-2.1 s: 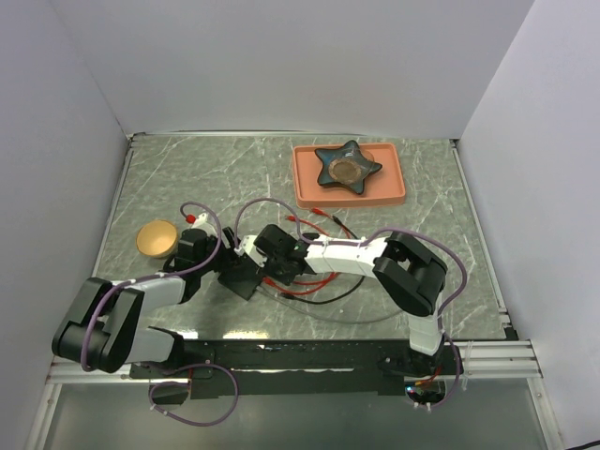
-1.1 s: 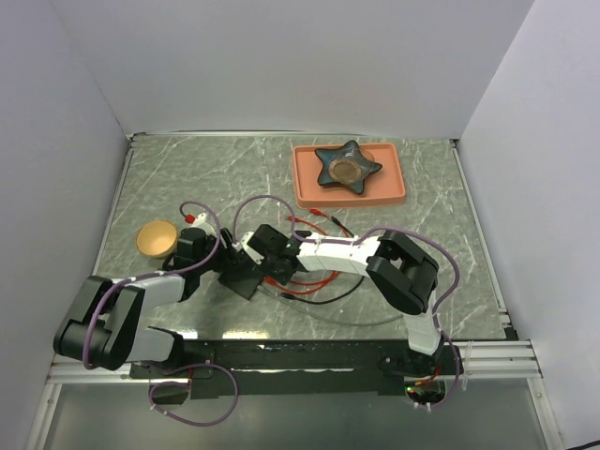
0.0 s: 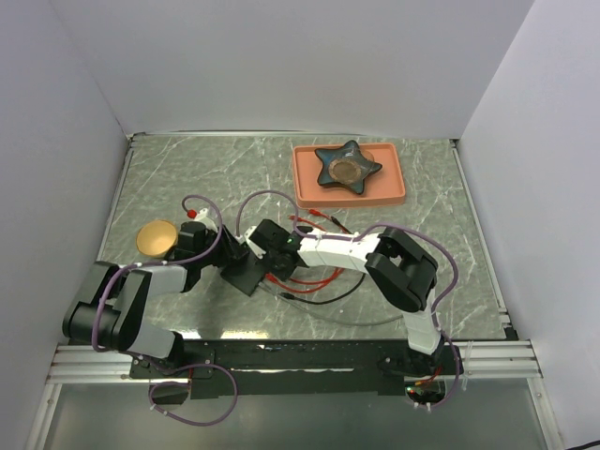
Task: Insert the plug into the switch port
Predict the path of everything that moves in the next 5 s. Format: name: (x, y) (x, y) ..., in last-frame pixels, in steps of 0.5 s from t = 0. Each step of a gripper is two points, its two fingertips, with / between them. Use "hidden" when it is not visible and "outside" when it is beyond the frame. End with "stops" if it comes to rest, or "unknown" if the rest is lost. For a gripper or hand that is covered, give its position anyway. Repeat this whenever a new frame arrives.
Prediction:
black cable with plugs: (341, 272) (341, 272) (341, 272) (341, 272) (341, 272) (341, 272) (341, 272) (343, 276) (349, 280) (336, 268) (322, 271)
robot's left gripper: (242, 253)/(250, 250) (242, 253)/(250, 251) (233, 258)/(251, 251) (226, 262)/(246, 252) (207, 249)/(230, 239) (204, 244)/(225, 237) (207, 246)/(227, 238) (206, 246)/(227, 237) (206, 246)/(228, 238) (219, 243)/(239, 240) (250, 253)/(260, 265)
robot's right gripper: (279, 276)/(280, 275) (278, 276)/(279, 274) (275, 275)/(276, 273) (263, 279)/(278, 261) (271, 279)/(292, 256) (287, 291)/(308, 269) (291, 302)/(302, 291) (297, 302)/(300, 298) (298, 292)/(298, 292) (295, 279)/(295, 279) (287, 280)/(287, 280)

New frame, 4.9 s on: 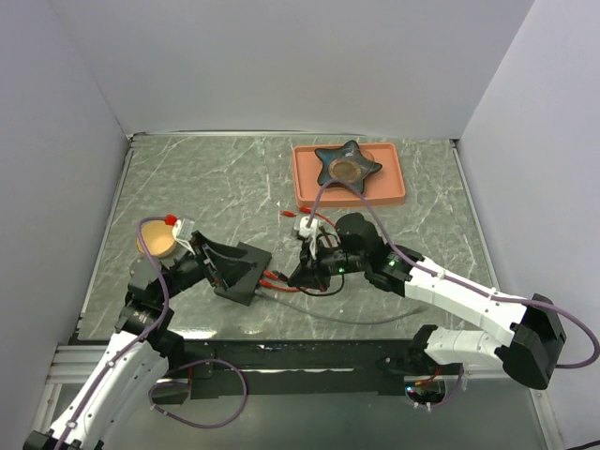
black cable with plugs: (322, 271) (318, 268) (317, 265) (304, 247) (302, 252) (302, 252) (303, 253) (303, 254) (300, 256) (299, 257) (296, 259)
robot's left gripper: (246, 251)/(257, 262) (266, 260)/(275, 267) (276, 261)/(277, 261) (265, 241)/(265, 241) (263, 244)/(263, 244) stops
robot's right gripper: (288, 282)/(288, 282) (284, 280)/(284, 280) (284, 277)/(285, 275) (280, 261)/(299, 235) (267, 255)/(281, 238) (264, 255)/(276, 240) (264, 254)/(272, 245) (263, 256)/(269, 248) (264, 253)/(266, 250) (262, 255)/(267, 248) (263, 255)/(264, 253)

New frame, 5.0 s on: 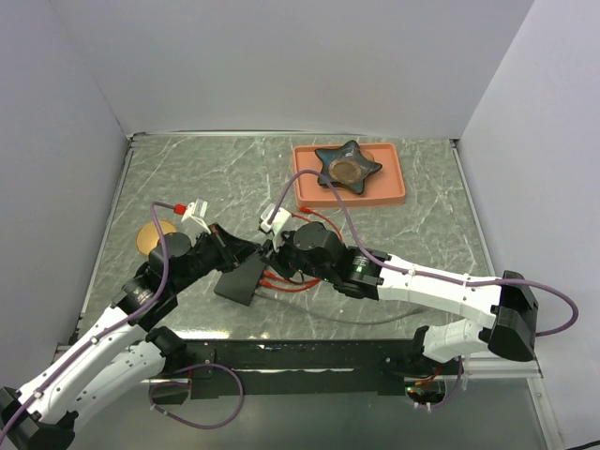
black cable with plugs: (296, 260) (307, 257) (385, 264) (359, 269) (345, 268) (341, 267) stops
robot's left gripper: (259, 245)/(259, 245) (239, 247)/(259, 240) (230, 247)/(252, 237) (234, 252)/(259, 243) (212, 269)/(236, 255) (218, 262)/(239, 249) (224, 263)/(245, 251) (228, 264)/(247, 254) stops
robot's right gripper: (263, 255)/(264, 253) (273, 249)/(275, 247) (352, 229)/(355, 228) (316, 263)/(318, 261) (289, 267)/(291, 265) (285, 268)/(286, 266) (285, 271)/(286, 269) (285, 272)/(287, 270) (282, 271)/(283, 269) stops

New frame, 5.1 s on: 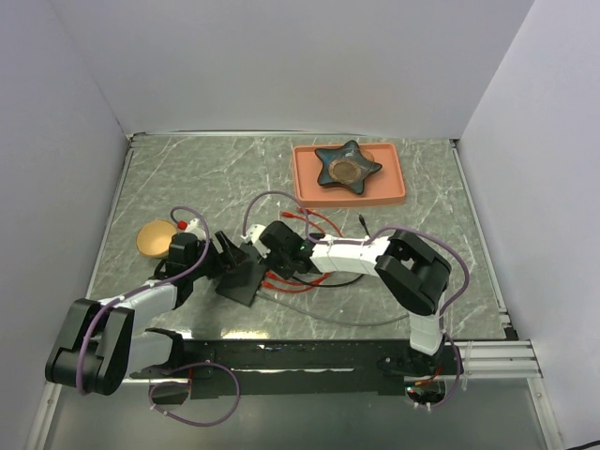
grey cable: (341, 322) (341, 323) (341, 323) (341, 323) (341, 323) (341, 323) (341, 323) (341, 323) (342, 322) (349, 312) (349, 312)
robot's left gripper: (230, 263)/(248, 255) (231, 264)/(249, 255) (232, 260)/(251, 252) (235, 258)/(250, 251) (236, 256)/(250, 251) (236, 256)/(250, 251) (236, 256)/(250, 252) (235, 258)/(249, 255) (233, 261)/(251, 258) (228, 263)/(252, 255) (208, 249)/(231, 238)
robot's right gripper: (279, 271)/(280, 269) (279, 273)/(280, 270) (278, 273)/(279, 271) (277, 273)/(279, 271) (277, 273)/(279, 271) (276, 273)/(277, 271) (274, 273)/(275, 270) (272, 273)/(273, 271) (272, 273)/(273, 270) (260, 255)/(274, 234) (265, 242)/(288, 217)

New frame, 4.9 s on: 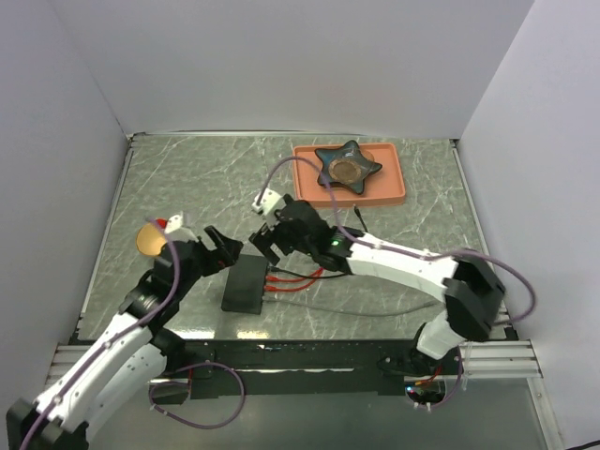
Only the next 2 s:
robot's left gripper: (215, 252)/(240, 242) (197, 247)/(217, 234) (200, 250)/(223, 235) (198, 250)/(221, 235) (200, 252)/(224, 240)
robot's right gripper: (262, 247)/(282, 221) (289, 250)/(315, 226) (293, 252)/(319, 230) (292, 253)/(318, 232) (297, 246)/(325, 227)

